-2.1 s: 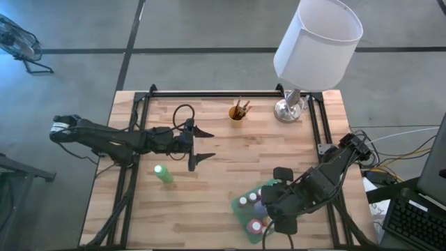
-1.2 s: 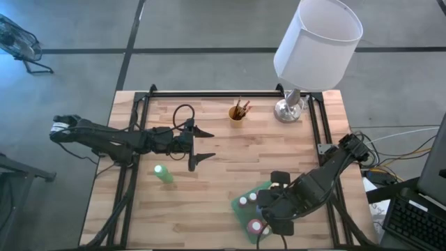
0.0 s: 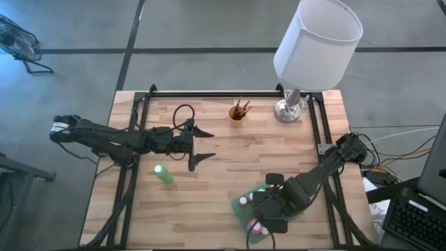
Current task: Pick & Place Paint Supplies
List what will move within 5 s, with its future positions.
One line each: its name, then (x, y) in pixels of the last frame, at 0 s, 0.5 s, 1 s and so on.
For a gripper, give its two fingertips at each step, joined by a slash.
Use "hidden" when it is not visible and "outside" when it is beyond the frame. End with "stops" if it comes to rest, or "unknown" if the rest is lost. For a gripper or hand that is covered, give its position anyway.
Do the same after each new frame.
robot's left gripper: (214, 136)/(216, 153) (214, 136)/(216, 153) (214, 136)/(216, 153) (214, 136)/(215, 153) (213, 138)/(214, 155) (197, 139)/(200, 155) (180, 139)/(185, 154) (164, 142)/(171, 155) (156, 147)/(163, 160) (154, 152)/(162, 165) (154, 154)/(161, 167)
robot's right gripper: (269, 208)/(269, 202) (268, 206)/(268, 200) (267, 207)/(267, 200) (268, 212)/(268, 200) (260, 208)/(259, 195) (258, 192)/(257, 177) (262, 187)/(262, 171) stops

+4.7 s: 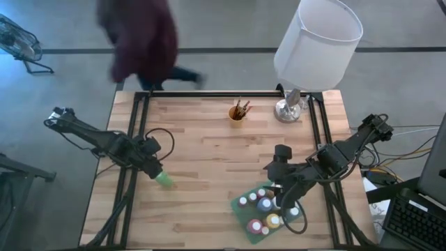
light green paint bottle: (162, 178) (161, 181) (166, 182) (171, 182) (171, 181) (171, 181) (171, 181) (171, 181) (172, 181) (172, 179) (176, 183)
robot's left gripper: (154, 154)/(162, 166) (154, 156)/(160, 169) (156, 152)/(162, 165) (154, 145)/(160, 159) (153, 164)/(157, 179) (155, 180)/(158, 196) (162, 181)/(166, 196) (169, 180)/(172, 195) (173, 177)/(176, 192) (175, 174)/(179, 188) (178, 179)/(180, 189)

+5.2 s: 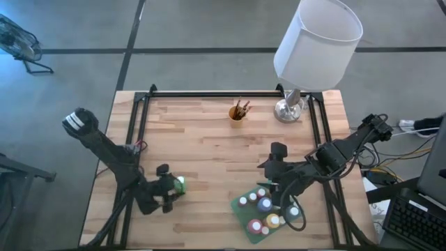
light green paint bottle: (179, 185) (190, 184) (200, 184) (213, 184) (224, 181) (228, 179) (230, 178) (231, 177) (232, 177) (235, 176) (242, 190)
robot's left gripper: (183, 184)/(185, 194) (194, 181)/(193, 193) (202, 182)/(199, 194) (211, 181)/(209, 192) (222, 178)/(220, 190) (227, 174)/(225, 186) (230, 173)/(228, 185) (231, 172)/(229, 184) (231, 172)/(229, 184) (224, 164)/(221, 182) (209, 146)/(211, 164)
robot's right gripper: (258, 183)/(258, 168) (257, 188)/(256, 175) (253, 191)/(251, 175) (245, 189)/(242, 172) (237, 186)/(235, 171) (236, 185)/(235, 169) (235, 181)/(234, 167) (234, 178)/(234, 169) (235, 177)/(234, 170) (237, 176)/(236, 169) (250, 195)/(248, 188)

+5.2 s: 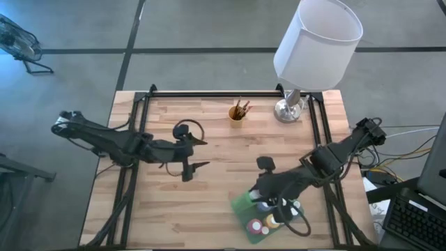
light green paint bottle: (246, 200) (247, 207) stops
robot's right gripper: (253, 200)/(251, 193) (250, 209)/(248, 202) (247, 209)/(245, 203) (247, 211)/(246, 204) (246, 213)/(245, 207) (245, 213)/(244, 207) (245, 213)/(244, 207) (246, 213)/(245, 207) (248, 217)/(247, 207) (250, 217)/(248, 205) (249, 215)/(245, 202)

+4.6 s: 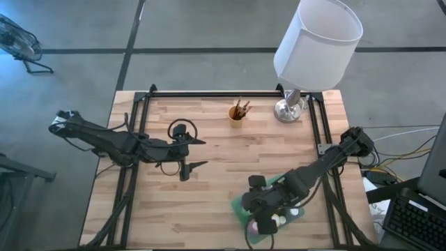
robot's left gripper: (206, 142)/(208, 160) (205, 142)/(208, 161) (205, 142)/(208, 161) (205, 142)/(207, 161) (205, 142)/(207, 161) (205, 142)/(207, 161) (205, 143)/(207, 161) (203, 146)/(204, 164) (183, 133)/(186, 150) (177, 134)/(181, 150) (177, 136)/(181, 152)
robot's right gripper: (250, 216)/(248, 205) (249, 210)/(244, 196) (253, 163)/(252, 156) (278, 145)/(278, 144) (294, 141)/(294, 141) (286, 146)/(286, 146) (282, 150)/(282, 150) stops

